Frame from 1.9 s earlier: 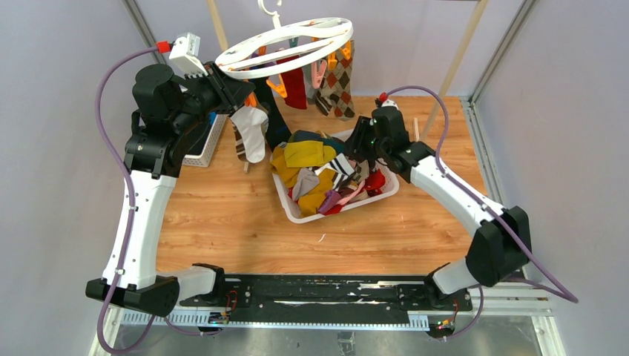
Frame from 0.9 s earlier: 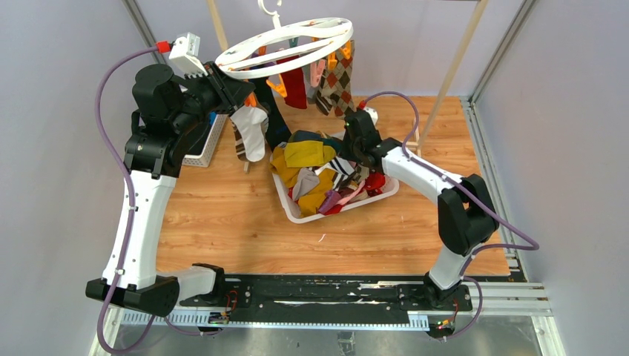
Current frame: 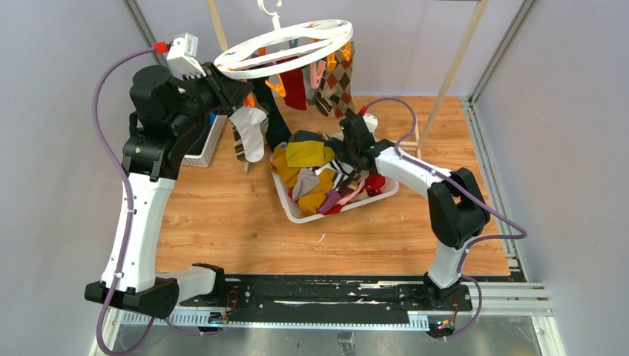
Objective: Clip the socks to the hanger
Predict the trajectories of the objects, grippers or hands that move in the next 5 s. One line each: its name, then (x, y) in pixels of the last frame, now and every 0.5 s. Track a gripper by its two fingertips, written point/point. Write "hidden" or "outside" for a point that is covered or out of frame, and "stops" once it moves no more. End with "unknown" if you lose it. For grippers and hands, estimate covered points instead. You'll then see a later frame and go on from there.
white sock with black stripes: (340, 168) (343, 154) (349, 146) (331, 154) (316, 183) (314, 185) (312, 186) (310, 187) (312, 182) (333, 166) (324, 163)
dark teal sock: (335, 147) (333, 131) (336, 112) (306, 131) (298, 171) (297, 174) (297, 175) (297, 176) (298, 172) (302, 172) (304, 174)
robot's right gripper: (340, 155)/(341, 156) (347, 132)/(347, 132) (359, 105)/(360, 105) (316, 103)/(316, 103) (313, 158)/(314, 157) (302, 149)/(323, 141) (308, 154)/(322, 149) (316, 162)/(323, 159) (323, 153)/(323, 153) (349, 120)/(349, 120) (314, 122)/(314, 122)

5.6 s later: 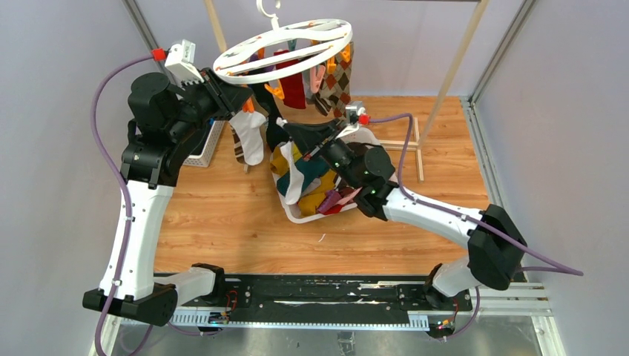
white sock with black stripes: (292, 166) (318, 190) (321, 194) (321, 194) (321, 194) (321, 194) (321, 195) (321, 196) (321, 196) (321, 195) (315, 191)
robot's right gripper: (286, 124)/(286, 123) (330, 152)/(331, 153) (331, 150)/(337, 151) (334, 156)/(346, 154) (333, 153)/(340, 150) (335, 151)/(342, 148) (337, 161)/(349, 155) (344, 159)/(362, 150) (344, 163)/(362, 159) (354, 166)/(359, 165) (341, 146)/(342, 146)

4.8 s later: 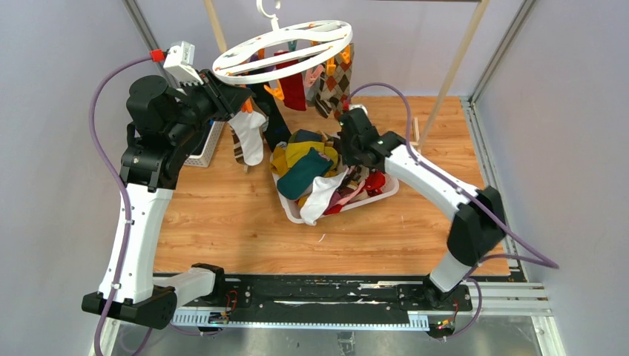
white sock with black stripes: (321, 195) (300, 183) (279, 171) (276, 153) (269, 154) (266, 155) (262, 155) stops
robot's right gripper: (347, 158)/(347, 158) (306, 140)/(306, 140) (264, 137)/(264, 137) (260, 116)/(260, 116) (253, 116)/(254, 116) (251, 117)/(252, 116) (243, 120)/(244, 120) (244, 117)/(245, 117) stops

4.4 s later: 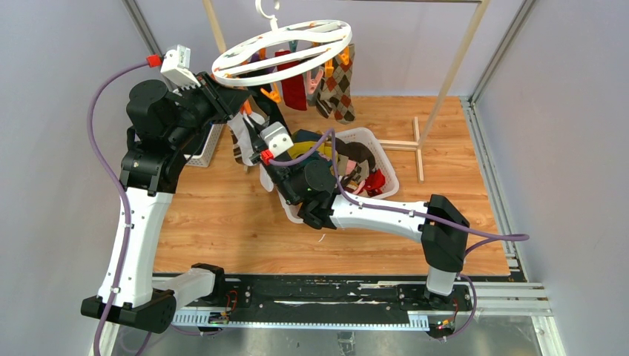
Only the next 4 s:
white sock with black stripes: (259, 154) (260, 154) (259, 149) (279, 130) (286, 129) stops
round white clip hanger: (282, 54) (282, 53) (287, 47) stops
robot's left gripper: (243, 91)/(247, 91) (243, 91)/(246, 90) (237, 96)/(252, 93) (224, 99)/(252, 95) (193, 116)/(224, 112) (197, 161)/(225, 157) (207, 175)/(233, 172) (213, 174)/(239, 174) (214, 171)/(241, 171)
robot's right gripper: (243, 117)/(244, 117) (243, 115)/(244, 115) (248, 109)/(249, 109) (256, 112)/(285, 101) (368, 103)/(398, 105) (419, 156)/(444, 168) (435, 174)/(458, 184) (433, 181)/(457, 189) (421, 181)/(446, 185)

